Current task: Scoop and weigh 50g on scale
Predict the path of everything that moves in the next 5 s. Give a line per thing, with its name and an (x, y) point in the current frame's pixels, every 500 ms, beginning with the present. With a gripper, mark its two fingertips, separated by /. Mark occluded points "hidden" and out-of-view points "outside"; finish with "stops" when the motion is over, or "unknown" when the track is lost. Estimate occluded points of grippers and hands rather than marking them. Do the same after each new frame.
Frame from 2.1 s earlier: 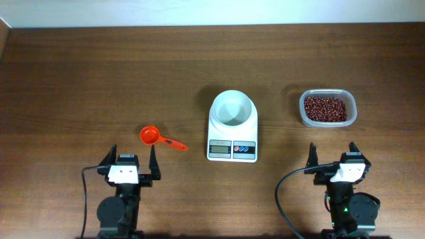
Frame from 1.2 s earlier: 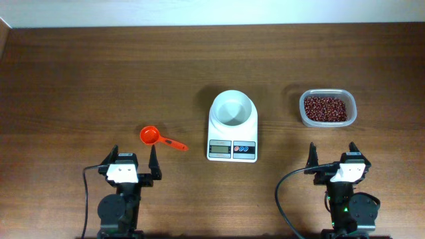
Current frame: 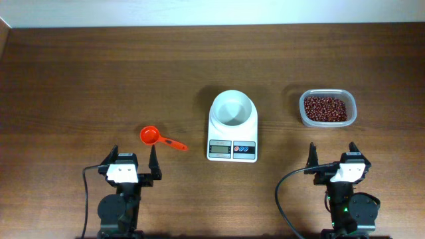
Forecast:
robot's left gripper: (118, 146)/(153, 146) (118, 146)/(153, 146) (119, 146)/(154, 146) (122, 147)/(157, 148) (119, 147)/(155, 148) (115, 146)/(152, 148) (110, 145)/(149, 146) (114, 131)/(152, 133) (138, 131)/(171, 136) (155, 139)/(184, 147) (138, 146)/(168, 140)

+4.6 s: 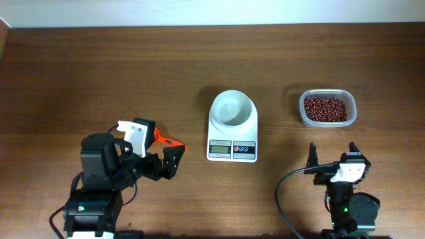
robot's left gripper: (155, 139)/(184, 147) (135, 150)/(165, 141) (124, 155)/(154, 140) (126, 160)/(151, 140) (131, 162)/(154, 140) (139, 151)/(150, 137) (143, 144)/(148, 137) (143, 144)/(143, 144) (142, 137)/(142, 137) (144, 146)/(144, 146) (145, 144)/(145, 144)

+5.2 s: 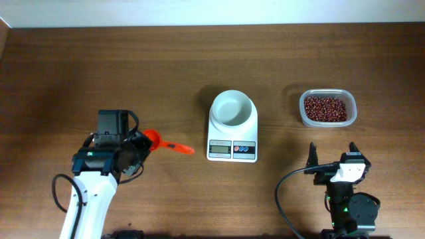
orange measuring scoop: (164, 143) (164, 145) (163, 143) (155, 133) (159, 131) (175, 136) (194, 145) (209, 153) (218, 156) stops
robot's left gripper: (146, 149)/(146, 149) (146, 152)/(146, 152) (144, 153)/(144, 153) (134, 143)/(134, 143) (142, 144)/(142, 144) (159, 146)/(159, 146) (177, 151)/(177, 151) (190, 157)/(190, 157) (200, 160)/(200, 160) stops
robot's right gripper: (313, 144)/(350, 144) (313, 144)/(350, 144) (313, 144)/(350, 144) (299, 146)/(317, 146) (295, 150)/(294, 153) (275, 148)/(279, 153) (227, 158)/(237, 156) (218, 158)/(229, 155) (218, 159)/(225, 157) (220, 159)/(224, 157) (222, 158)/(224, 157)

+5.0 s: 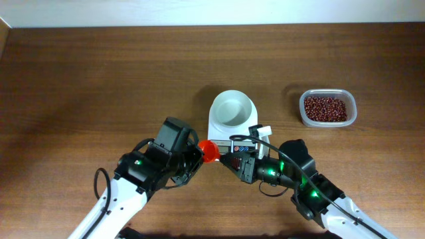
orange measuring scoop: (220, 156) (224, 160) (243, 173) (272, 164) (305, 139) (323, 120) (323, 121) (328, 119) (325, 118) (323, 117) (322, 116)
robot's left gripper: (202, 160)/(202, 160) (199, 165)/(205, 156) (189, 161)/(199, 147) (180, 169)/(199, 143) (182, 174)/(190, 163) (221, 148)/(221, 148) (247, 148)/(247, 148) (236, 143)/(236, 143) (236, 147)/(236, 147) stops
robot's right gripper: (222, 158)/(224, 157) (225, 163)/(225, 162) (239, 186)/(239, 186) (274, 170)/(274, 170) (318, 151)/(318, 151) (321, 123)/(322, 123) (322, 123)/(322, 123) (326, 122)/(326, 122) (323, 120)/(324, 120) stops

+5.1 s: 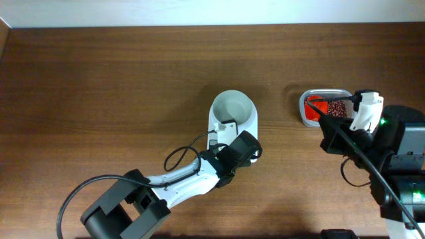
orange measuring scoop: (322, 116) (322, 116) (322, 116) (322, 116) (322, 116) (322, 115) (320, 114) (316, 114) stops
robot's left gripper: (237, 148)/(237, 148) (238, 148)/(238, 148) (237, 148)/(237, 148) (239, 145)/(239, 145) (239, 150)/(239, 150) (173, 134)/(207, 138) (168, 140)/(198, 163) (171, 130)/(196, 160) (171, 132)/(195, 161) stops
robot's right gripper: (321, 118)/(321, 118) (321, 118)/(321, 118) (321, 118)/(321, 118) (321, 118)/(321, 118) (321, 117)/(321, 117) (321, 116)/(321, 116) (318, 114)/(318, 114) (311, 115)/(312, 115) stops

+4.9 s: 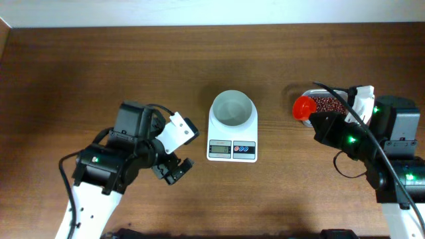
orange measuring scoop: (313, 115) (313, 115) (312, 120) (312, 122) (311, 125) (318, 128) (322, 116) (327, 104) hidden hidden hidden
robot's right gripper: (311, 116)/(311, 116) (311, 116)/(311, 116) (310, 121)/(310, 121) (310, 122)/(310, 122) (310, 126)/(310, 126) (318, 128)/(318, 128) (333, 114)/(333, 114) (329, 112)/(330, 112) (333, 107)/(333, 107) (336, 109)/(336, 109) (332, 113)/(332, 113)

